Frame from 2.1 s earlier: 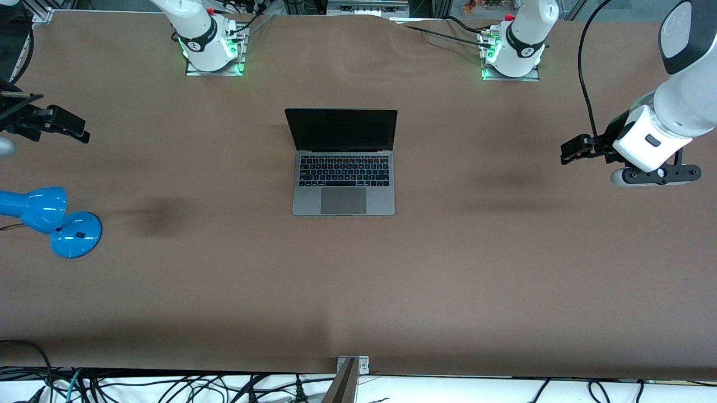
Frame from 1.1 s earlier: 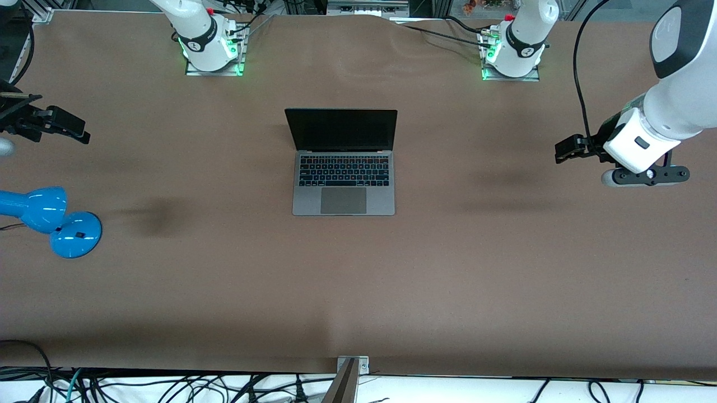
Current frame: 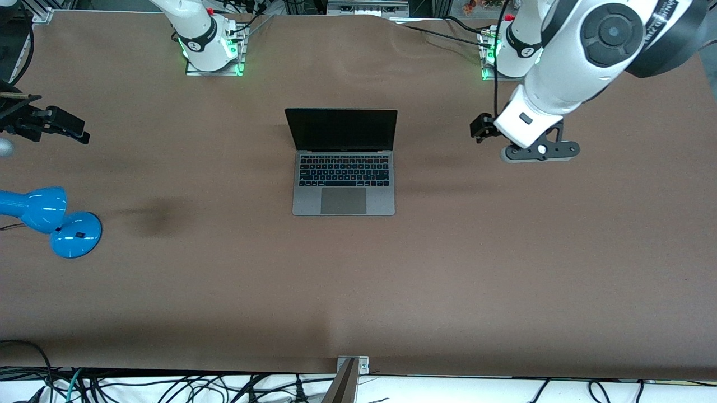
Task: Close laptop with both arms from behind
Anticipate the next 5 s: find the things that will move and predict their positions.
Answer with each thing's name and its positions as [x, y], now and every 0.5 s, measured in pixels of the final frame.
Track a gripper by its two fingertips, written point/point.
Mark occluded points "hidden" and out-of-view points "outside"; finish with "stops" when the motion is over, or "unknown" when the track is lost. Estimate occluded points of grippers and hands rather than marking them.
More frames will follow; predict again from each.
grey laptop: [343, 161] [343, 161] [343, 161] [343, 161] [343, 161] [343, 161] [343, 161] [343, 166] [343, 173] [343, 181] [343, 182]
robot's left gripper: [478, 139]/[518, 137] [459, 120]/[501, 120] [433, 107]/[474, 107] [399, 108]/[436, 106] [387, 94]/[421, 89] [386, 86]/[408, 82] [377, 89]/[378, 89] [375, 91]/[376, 91] [379, 112]/[379, 112] [376, 142]/[376, 142] [381, 172]/[381, 172]
robot's right gripper: [41, 138]/[86, 140] [41, 138]/[86, 140] [65, 127]/[108, 126] [139, 111]/[180, 103] [219, 103]/[255, 97] [283, 91]/[291, 91] [297, 94]/[297, 94] [297, 113]/[297, 113] [300, 131]/[301, 131] [297, 160]/[298, 160] [295, 185]/[296, 185]

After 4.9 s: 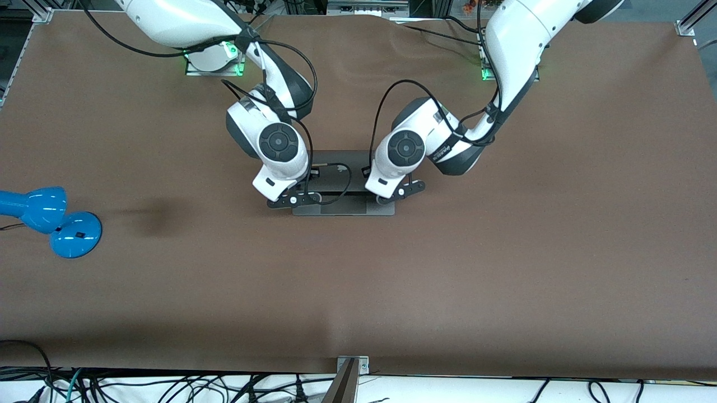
robot's left gripper: [379, 169]/[379, 169] [382, 184]/[382, 184] [381, 188]/[381, 188] [380, 190]/[383, 189] [386, 192]/[409, 182] [434, 163]/[471, 151] [522, 146]/[564, 138] [568, 127]/[609, 126] [550, 121]/[593, 124] [552, 113]/[596, 116] [554, 112]/[597, 114]
robot's right gripper: [296, 182]/[297, 182] [296, 199]/[296, 199] [301, 205]/[301, 205] [282, 216]/[298, 213] [242, 220]/[275, 215] [185, 209]/[222, 207] [123, 194]/[163, 195] [54, 165]/[99, 172] [32, 115]/[76, 125] [32, 120]/[76, 130] [34, 128]/[78, 137]

